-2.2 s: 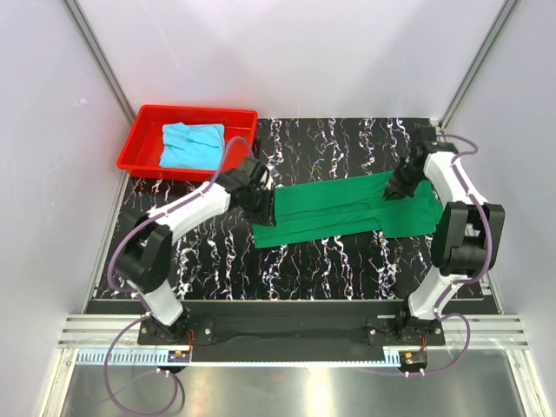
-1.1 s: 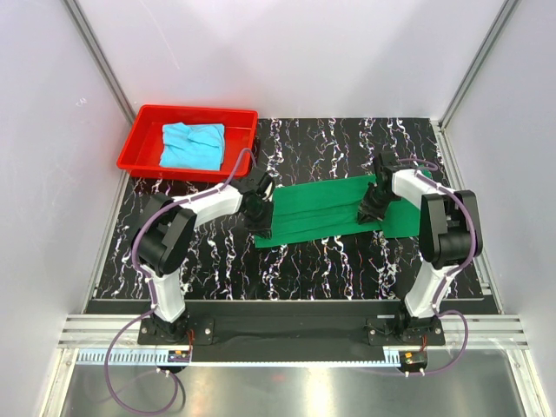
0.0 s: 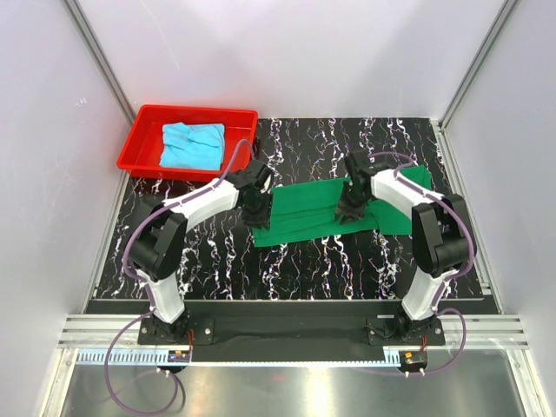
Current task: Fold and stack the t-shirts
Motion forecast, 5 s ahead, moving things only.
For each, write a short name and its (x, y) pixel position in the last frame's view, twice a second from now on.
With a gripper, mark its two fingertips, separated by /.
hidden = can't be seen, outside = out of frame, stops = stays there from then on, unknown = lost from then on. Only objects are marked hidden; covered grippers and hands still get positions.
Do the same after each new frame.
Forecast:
robot's left gripper: (262, 228)/(269, 228) (260, 227)/(268, 228) (257, 232)/(265, 233) (257, 231)/(263, 232) (254, 231)/(260, 232) (256, 228)/(256, 228) (255, 215)/(255, 215) (255, 216)/(255, 216) (255, 216)/(255, 216) (253, 217)/(257, 216) (258, 214)/(267, 213)
robot's right gripper: (334, 221)/(340, 223) (326, 227)/(331, 229) (324, 216)/(329, 218) (325, 225)/(331, 227) (326, 227)/(331, 229) (326, 227)/(331, 229) (325, 225)/(331, 228) (324, 219)/(329, 220) (328, 221)/(332, 222) (326, 212)/(330, 213) (324, 205)/(329, 207)

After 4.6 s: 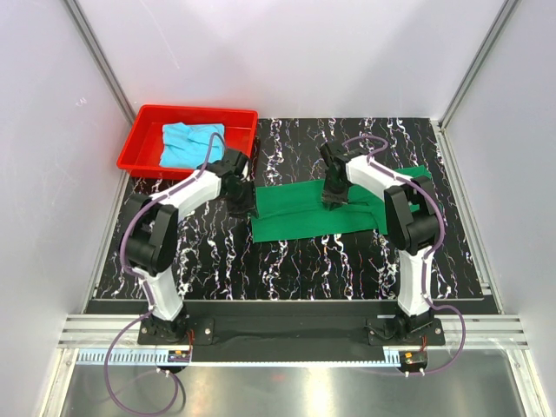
robot's left gripper: (247, 218)/(257, 216) (267, 222)/(275, 222) (267, 236)/(271, 236) (266, 239)/(269, 238) (265, 240)/(268, 240) (265, 242)/(267, 242) (264, 250)/(266, 250) (257, 251)/(266, 252) (266, 232)/(276, 234) (264, 234)/(273, 236) (263, 233)/(272, 236)
robot's right gripper: (326, 208)/(330, 209) (325, 206)/(330, 207) (350, 213)/(356, 215) (360, 213)/(362, 214) (365, 211)/(366, 211) (365, 194)/(366, 195) (367, 203)/(371, 206) (407, 201)/(421, 215) (425, 217)/(430, 224) (420, 227)/(425, 233) (422, 226)/(424, 229)

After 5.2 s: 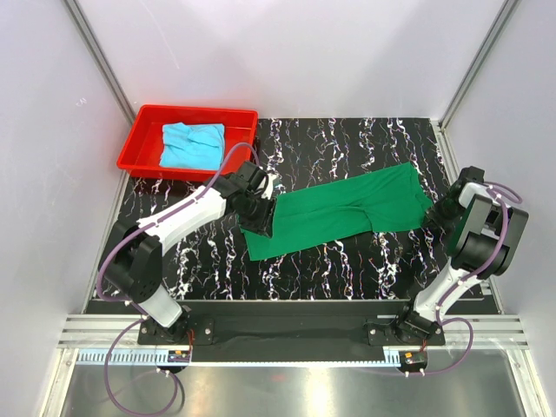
robot's left gripper: (262, 233)/(271, 235) (262, 234)/(271, 236) (262, 236)/(270, 238) (262, 236)/(270, 238) (261, 243)/(269, 244) (260, 246)/(268, 247) stops
robot's right gripper: (424, 225)/(424, 225) (425, 225)/(425, 225) (428, 200)/(428, 200) (415, 187)/(415, 187) (410, 173)/(410, 173) (399, 167)/(399, 167) (401, 158)/(407, 167) (377, 199)/(386, 213) (376, 197)/(383, 209) (376, 196)/(382, 205) (363, 172)/(367, 178)

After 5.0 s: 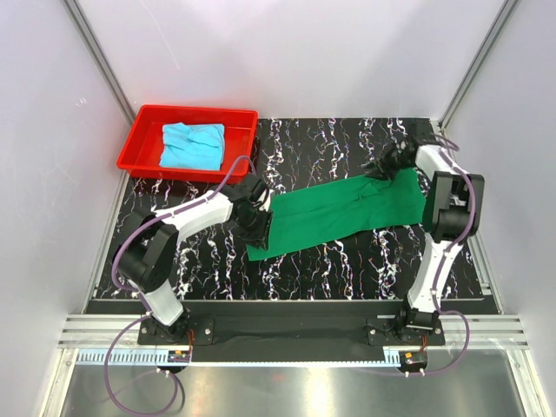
robot's left gripper: (260, 247)/(267, 248) (259, 248)/(267, 249) (259, 248)/(267, 249) (259, 248)/(267, 249) (259, 248)/(267, 249) (260, 247)/(267, 248) (257, 253)/(264, 254) (273, 265)/(279, 266) (287, 249)/(303, 254) (238, 225)/(256, 226) (237, 230)/(252, 230)
robot's right gripper: (361, 169)/(365, 176) (371, 175)/(381, 187) (368, 188)/(375, 204) (362, 180)/(362, 180) (352, 177)/(366, 188) (408, 199)/(415, 208) (409, 208)/(418, 222) (421, 178)/(424, 182) (418, 149)/(427, 162) (370, 186)/(385, 201) (297, 262)/(313, 274)

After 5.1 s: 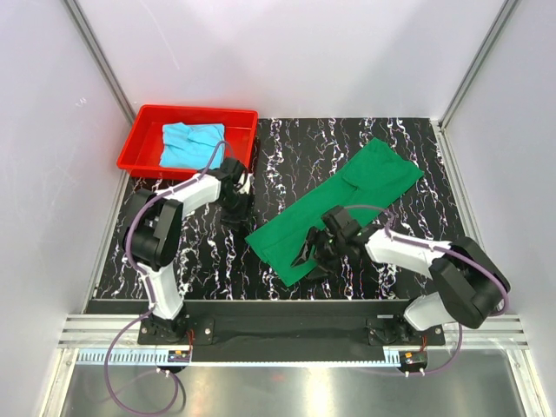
green t-shirt: (337, 209) (337, 209) (338, 213) (341, 219) (341, 220) (342, 219) (344, 215) (350, 202) stops
robot's left gripper: (239, 230)/(252, 230) (250, 239)/(250, 239) (250, 252)/(250, 252) (237, 249)/(258, 245) (251, 256)/(270, 257) (256, 252)/(272, 252) (268, 254)/(268, 254) (271, 255)/(289, 255) (284, 250)/(299, 251) (293, 258)/(305, 259) (298, 259)/(308, 259)
robot's right gripper: (292, 266)/(308, 278) (287, 278)/(298, 288) (293, 285)/(293, 286) (324, 285)/(346, 299) (376, 198)/(396, 214) (406, 174)/(419, 186) (402, 158)/(403, 158) (381, 134)/(388, 141) (389, 174)/(408, 189) (355, 250)/(370, 262) (358, 276)/(373, 289)

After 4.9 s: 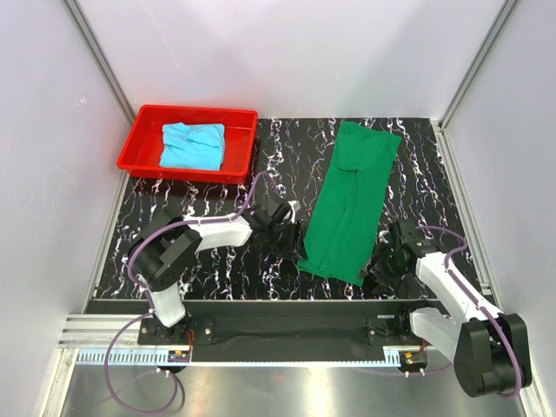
green t-shirt: (350, 202) (350, 202) (349, 204) (347, 208) (347, 208) (347, 208) (346, 208) (343, 211) (340, 215) (343, 209) (349, 193)
robot's left gripper: (296, 259)/(307, 258) (302, 260)/(307, 260) (303, 263)/(303, 263) (299, 267)/(299, 267) (299, 268)/(300, 268) (300, 269)/(300, 269) (300, 269)/(300, 269) (292, 269)/(292, 269) (285, 274)/(285, 274) (293, 266)/(294, 266) (315, 207)/(316, 207)
robot's right gripper: (358, 277)/(372, 290) (359, 278)/(370, 287) (365, 283)/(365, 283) (361, 283)/(367, 291) (358, 281)/(366, 290) (355, 279)/(364, 289) (350, 279)/(357, 286) (342, 284)/(349, 291) (346, 291)/(347, 292) (348, 280)/(349, 281) (364, 226)/(365, 226)

